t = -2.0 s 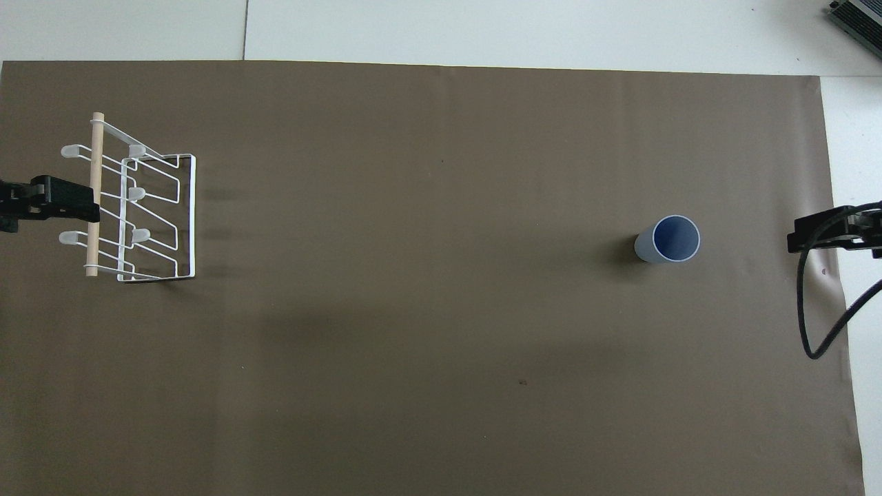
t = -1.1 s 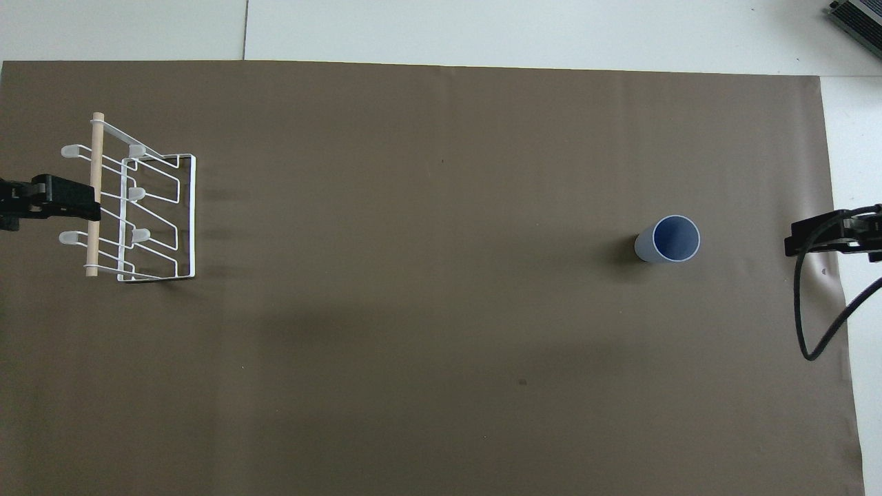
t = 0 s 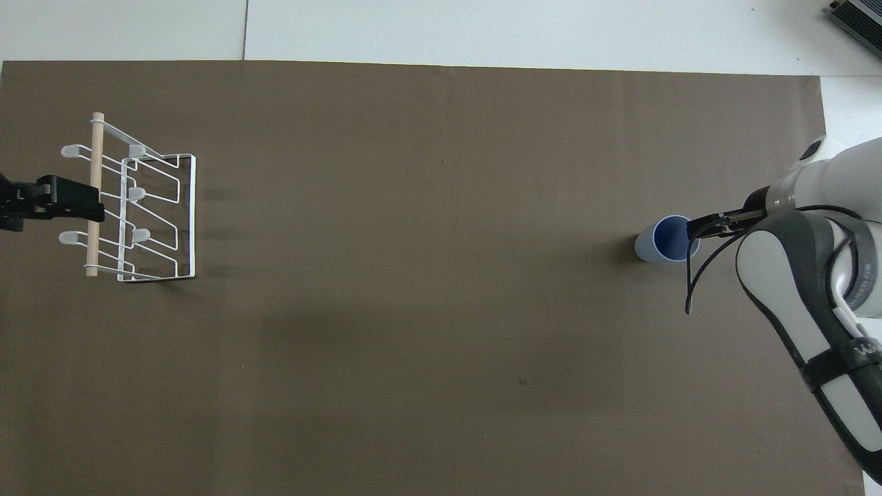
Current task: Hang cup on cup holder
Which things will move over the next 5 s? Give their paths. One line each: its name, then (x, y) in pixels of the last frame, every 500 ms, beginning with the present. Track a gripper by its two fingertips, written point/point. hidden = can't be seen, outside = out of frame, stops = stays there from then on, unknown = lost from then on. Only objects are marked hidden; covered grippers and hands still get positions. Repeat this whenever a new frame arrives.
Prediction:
blue cup: (668, 240) (668, 240) (668, 239) (666, 225) (627, 204) (569, 224) (493, 207) (430, 191) (426, 197) (423, 203) (425, 205)
robot's left gripper: (95, 211)/(18, 221) (95, 212)/(18, 221) (96, 212)/(19, 222) (96, 212)/(19, 222) (132, 213)/(69, 228) (151, 213)/(113, 243) (195, 210)/(177, 248) (309, 209)/(294, 253) (362, 183)/(358, 236) (383, 183)/(380, 236) (397, 183)/(395, 236)
robot's right gripper: (742, 227)/(690, 233) (720, 238)/(674, 246) (692, 243)/(683, 245) (688, 223)/(686, 223) (652, 205)/(650, 205) (594, 230)/(593, 229) (519, 215)/(519, 213) (452, 210)/(451, 208) (449, 219)/(448, 217) stops

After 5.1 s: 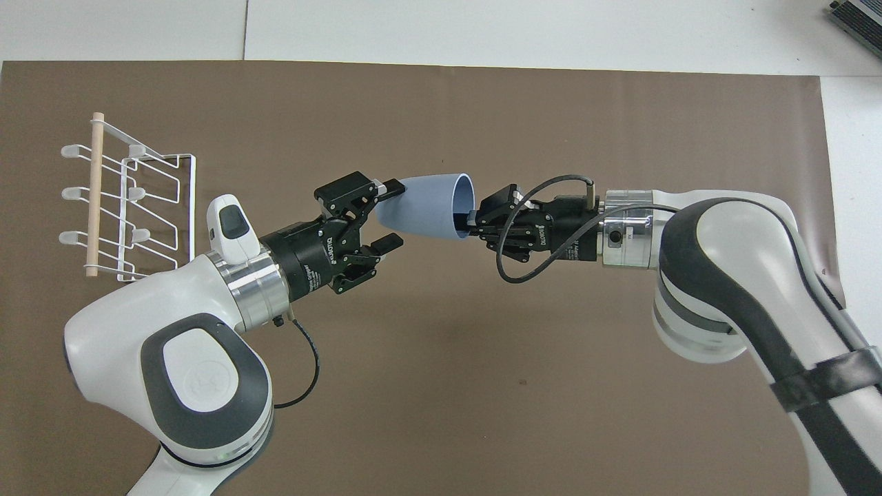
blue cup: (426, 205) (425, 215) (425, 218) (425, 220) (405, 213) (329, 197) (250, 185) (176, 174) (136, 129) (111, 109) (109, 106)
robot's left gripper: (398, 182)/(397, 233) (408, 178)/(410, 231) (412, 178)/(414, 222) (412, 179)/(414, 222) (401, 175)/(399, 215) (323, 148)/(311, 183) (263, 161)/(236, 188) (180, 134)/(142, 155) (137, 85)/(95, 104) (116, 72)/(69, 84) (117, 71)/(69, 78)
robot's right gripper: (450, 224)/(449, 223) (447, 232)/(446, 230) (446, 234)/(445, 233) (447, 236)/(445, 232) (484, 248)/(462, 221) (598, 225)/(552, 217) (690, 205)/(631, 207) (824, 206)/(755, 198) (854, 227)/(782, 217) (866, 235)/(792, 225) (863, 236)/(788, 227)

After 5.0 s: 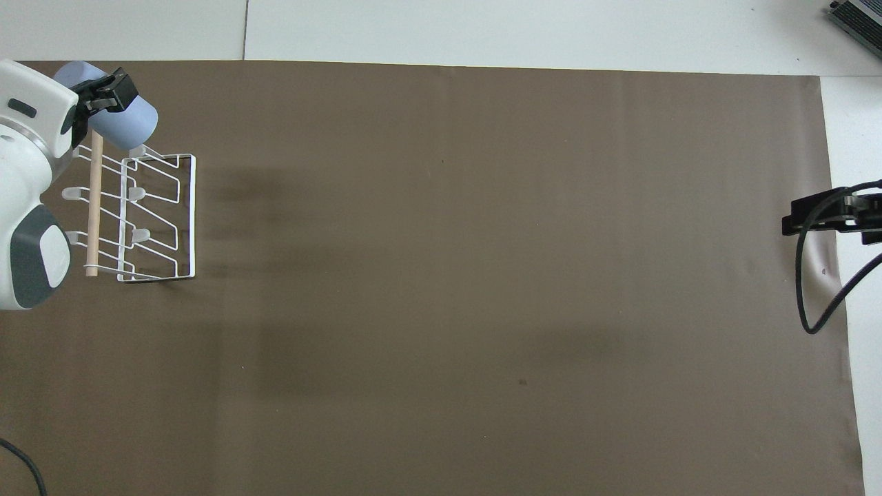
blue cup: (109, 106) (112, 120) (121, 136) (122, 146) (121, 146) (133, 153) (157, 167) stops
robot's left gripper: (118, 72)/(69, 79) (122, 89)/(74, 94) (133, 106)/(86, 109) (136, 118)/(90, 120) (133, 116)/(86, 119) (135, 114)/(78, 117) (135, 113)/(74, 116) (117, 110)/(59, 112) (139, 137)/(81, 139) (145, 168)/(87, 169) (147, 198)/(87, 200)
robot's right gripper: (862, 236)/(788, 227) (861, 237)/(787, 228) (861, 237)/(787, 228) (861, 237)/(787, 228) (861, 237)/(787, 228) (861, 237)/(787, 228) (861, 237)/(787, 228) (870, 236)/(796, 226) (880, 236)/(804, 226) (862, 243)/(787, 235) (860, 244)/(785, 236)

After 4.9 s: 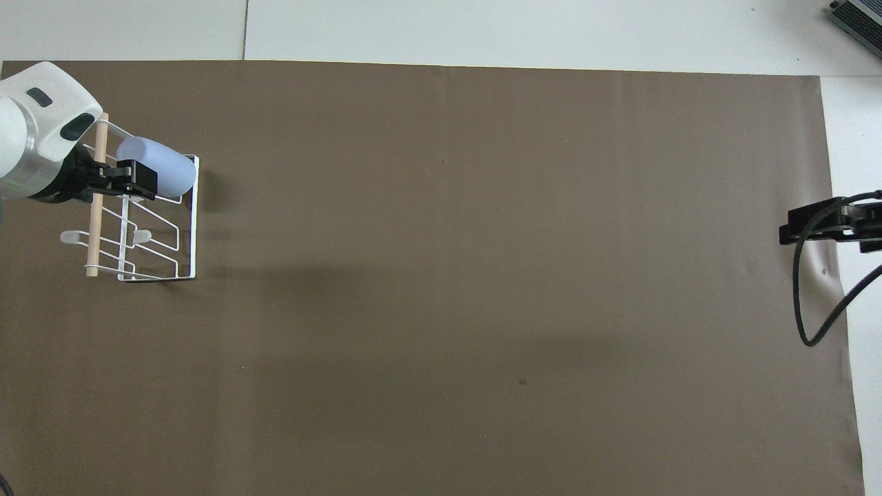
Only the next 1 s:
robot's left gripper: (148, 192)/(89, 194) (132, 222)/(68, 226) (132, 234)/(56, 239)

